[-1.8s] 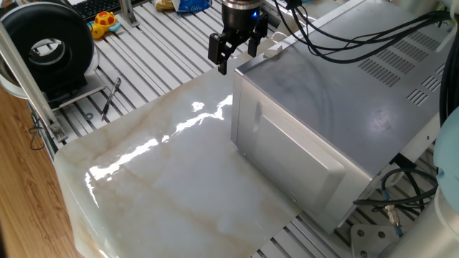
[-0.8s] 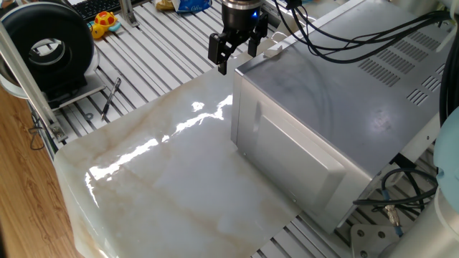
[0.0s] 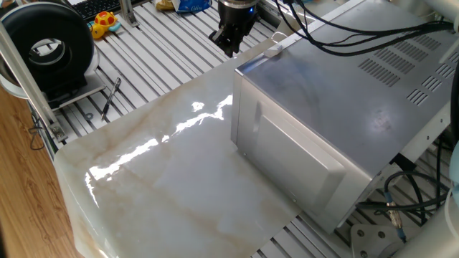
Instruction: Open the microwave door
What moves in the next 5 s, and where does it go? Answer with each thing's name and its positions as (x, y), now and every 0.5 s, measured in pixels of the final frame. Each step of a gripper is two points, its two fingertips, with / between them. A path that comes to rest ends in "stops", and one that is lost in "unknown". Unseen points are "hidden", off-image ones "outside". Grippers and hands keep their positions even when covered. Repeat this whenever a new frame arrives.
gripper: (228, 55)/(233, 51) (227, 52)/(232, 49) (227, 54)/(232, 50) (231, 58)/(236, 54) (225, 59)/(231, 55) (230, 60)/(239, 53) (231, 60)/(241, 53) (239, 59)/(249, 51) (240, 58)/(251, 52) (243, 58)/(255, 52) (246, 60)/(258, 54)

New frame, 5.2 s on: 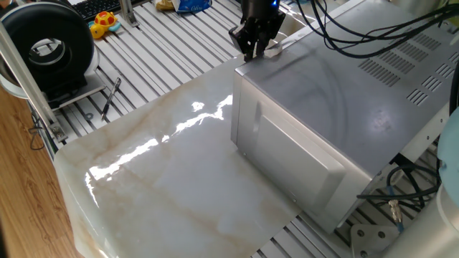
gripper: (247, 62)/(259, 56) (248, 64)/(259, 59) (249, 67)/(259, 61) (250, 68)/(260, 62) stops

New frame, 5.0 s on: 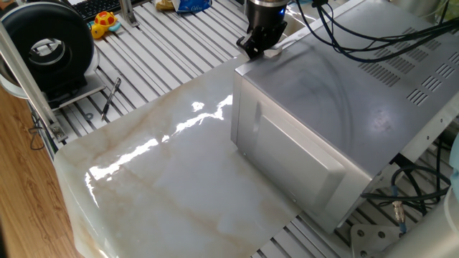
gripper: (253, 68)/(260, 64) (256, 66)/(257, 66) (254, 66)/(254, 66) (247, 64)/(247, 64) (242, 62)/(242, 62) (238, 62)/(249, 56) (234, 61)/(257, 46) (239, 60)/(258, 43) (245, 51)/(254, 43) (249, 41)/(249, 40) (256, 38)/(257, 38)

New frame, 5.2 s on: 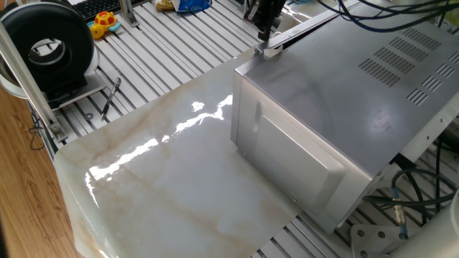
microwave door: (303, 49) (302, 49) (299, 47) (297, 46) (295, 43) (293, 42) (293, 41) (292, 40) (291, 39) (290, 37) (289, 35)
gripper: (263, 39)/(263, 39) (270, 38)/(270, 38) (273, 40)/(273, 39) (273, 43)/(274, 42) (266, 40)/(266, 40) (251, 44)/(251, 43) (246, 45)/(247, 45) (253, 35)/(253, 35) (248, 33)/(248, 33) (245, 28)/(245, 28) (240, 28)/(240, 28)

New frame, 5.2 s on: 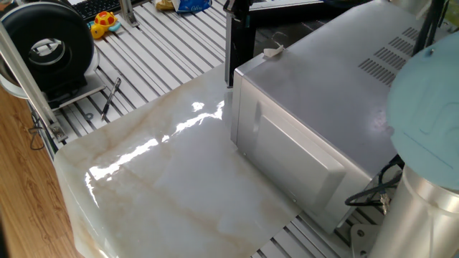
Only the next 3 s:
gripper: (239, 27)/(239, 26) (240, 24)/(240, 24) (238, 24)/(238, 24) (226, 29)/(227, 29) (218, 28)/(218, 28) (225, 29)/(226, 28) (226, 29)/(226, 29)

